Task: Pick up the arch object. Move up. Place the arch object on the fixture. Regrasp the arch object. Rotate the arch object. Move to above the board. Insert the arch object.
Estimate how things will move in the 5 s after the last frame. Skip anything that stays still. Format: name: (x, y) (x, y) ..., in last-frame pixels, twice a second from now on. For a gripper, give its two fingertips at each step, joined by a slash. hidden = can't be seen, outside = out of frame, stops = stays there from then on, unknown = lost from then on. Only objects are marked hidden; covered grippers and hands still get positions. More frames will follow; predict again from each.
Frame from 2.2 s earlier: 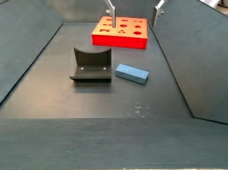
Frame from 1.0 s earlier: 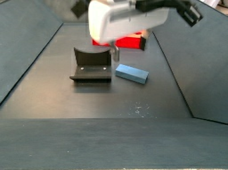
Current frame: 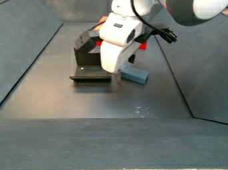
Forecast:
blue arch block: (132, 74) (132, 74) (133, 73) (135, 73) (135, 71) (136, 63) (137, 51) (136, 38) (134, 27) (120, 25) (104, 26)
gripper: (119, 78)/(130, 63) (121, 78)/(132, 64) (124, 73)/(129, 67) (125, 72)/(130, 65) (124, 73)/(129, 67) (125, 62)/(131, 56) (126, 51)/(131, 46) (127, 34)/(133, 29) (124, 23)/(131, 19) (107, 24)/(118, 22) (95, 24)/(107, 24)

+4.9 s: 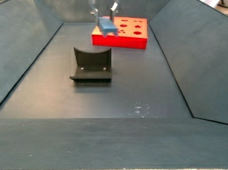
blue arch block: (108, 26) (91, 25) (88, 24) (90, 28) (92, 36) (92, 47) (91, 59) (91, 61) stops
gripper: (97, 24)/(109, 23) (86, 22)/(99, 23) (83, 18)/(97, 19) (84, 16)/(98, 16) (85, 23)/(98, 23) (86, 48)/(98, 47) (86, 55)/(97, 55) (78, 53)/(103, 53) (74, 33)/(102, 33) (73, 16)/(102, 15) (75, 4)/(105, 3)

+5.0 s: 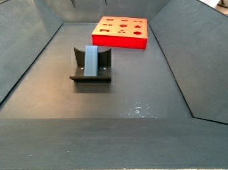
blue arch block: (91, 61) (91, 61) (91, 61) (91, 61) (91, 61) (91, 61) (91, 61) (91, 61) (91, 61) (95, 59) (103, 50)
gripper: (75, 4)/(105, 3) (75, 7)/(105, 4) (75, 8)/(105, 5) (75, 7)/(106, 5) (75, 5)/(107, 4) (75, 5)/(107, 2) (76, 12)/(108, 9) (80, 36)/(108, 34) (81, 51)/(108, 49) (89, 58)/(100, 57) (97, 47)/(109, 46)

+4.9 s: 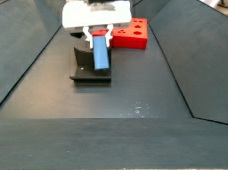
blue arch block: (101, 53) (112, 38) (128, 19) (144, 3) (151, 3) (148, 5) (146, 7) (147, 8) stops
gripper: (95, 50)/(107, 49) (106, 34)/(120, 33) (119, 15)/(134, 15) outside outside outside outside/(151, 0) outside outside outside outside

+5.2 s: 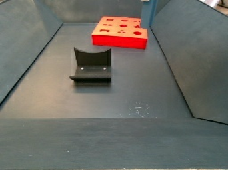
blue arch block: (149, 8) (149, 8) (148, 8) (148, 9) (147, 20) (144, 38) (142, 51) (141, 57) stops
gripper: outside outside outside outside (153, 13)/(139, 13) (149, 33)/(137, 34) (147, 48)/(135, 48) (145, 54)/(134, 54) (153, 50)/(127, 50) (157, 35)/(129, 34) (156, 33)/(131, 37)

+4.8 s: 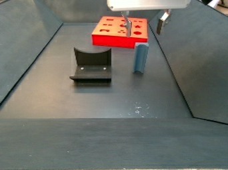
gripper: (156, 34)/(130, 35) (154, 32)/(132, 38) (150, 31)/(136, 40) (146, 30)/(141, 41) (141, 30)/(146, 42) (137, 30)/(151, 41) (133, 31)/(155, 40) (131, 32)/(157, 38) (129, 34)/(158, 36) (130, 37)/(158, 37) (129, 49)/(155, 49)

